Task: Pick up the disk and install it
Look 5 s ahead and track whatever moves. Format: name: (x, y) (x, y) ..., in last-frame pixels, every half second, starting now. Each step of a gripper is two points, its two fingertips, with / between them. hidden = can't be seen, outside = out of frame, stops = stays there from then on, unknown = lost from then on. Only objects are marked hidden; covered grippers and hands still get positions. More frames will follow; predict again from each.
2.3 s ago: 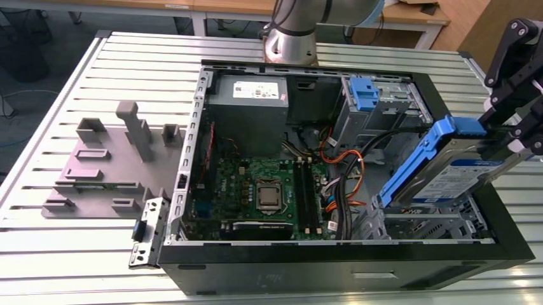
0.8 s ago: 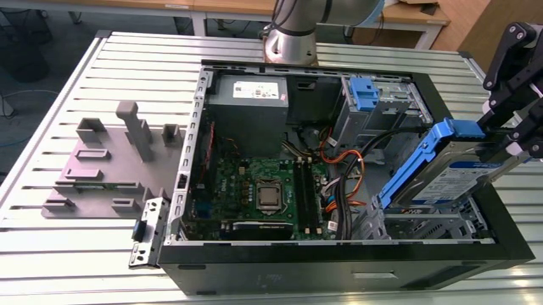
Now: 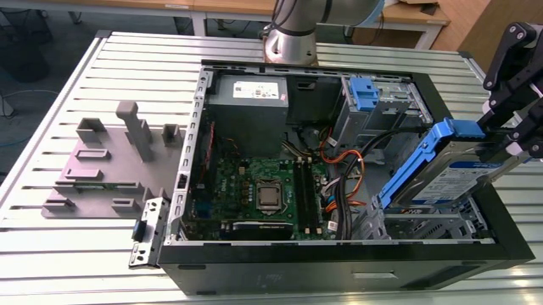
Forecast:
gripper: (478, 136)/(490, 155) (478, 136)/(490, 155) (478, 136)/(489, 155) (478, 136)/(489, 155) (479, 136)/(489, 155) (479, 136)/(490, 155) (479, 136)/(490, 156) (479, 137)/(489, 156) (478, 138)/(488, 157) (476, 140)/(486, 160) (471, 145)/(481, 164)

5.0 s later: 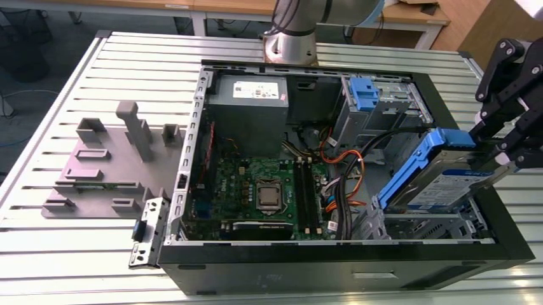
hard disk in blue caddy: (449, 171) (445, 175) (442, 178) (441, 179) (439, 180) (437, 182) (436, 183) (435, 184) (434, 185) (432, 187) (430, 188)
gripper: (471, 145)/(481, 164) (466, 150)/(476, 169) (461, 155)/(470, 174) (460, 157)/(469, 176) (460, 157)/(468, 176) (457, 160)/(465, 178) (452, 164)/(460, 183) (448, 168)/(456, 187) (448, 169)/(456, 187) (446, 171)/(453, 189) (442, 175)/(449, 193)

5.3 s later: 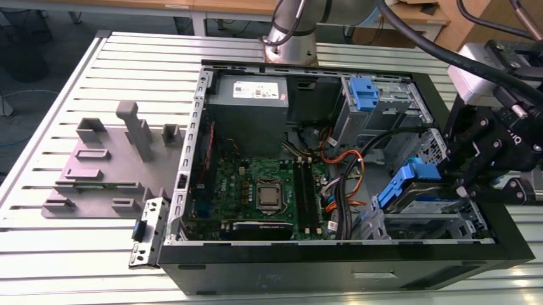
hard disk in blue caddy: (429, 189) (429, 189) (428, 189) (428, 190) (427, 191) (425, 192) (424, 193) (423, 194) (423, 194) (417, 201) (407, 212)
gripper: (442, 175)/(449, 193) (441, 176)/(448, 194) (441, 176)/(448, 194) (440, 177)/(447, 194) (440, 177)/(447, 195) (438, 179)/(445, 197) (436, 181)/(443, 199) stops

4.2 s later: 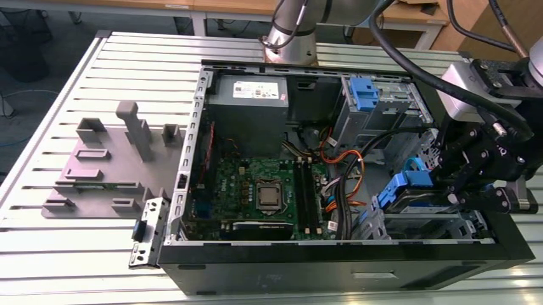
hard disk in blue caddy: (423, 194) (413, 205) (407, 212) stops

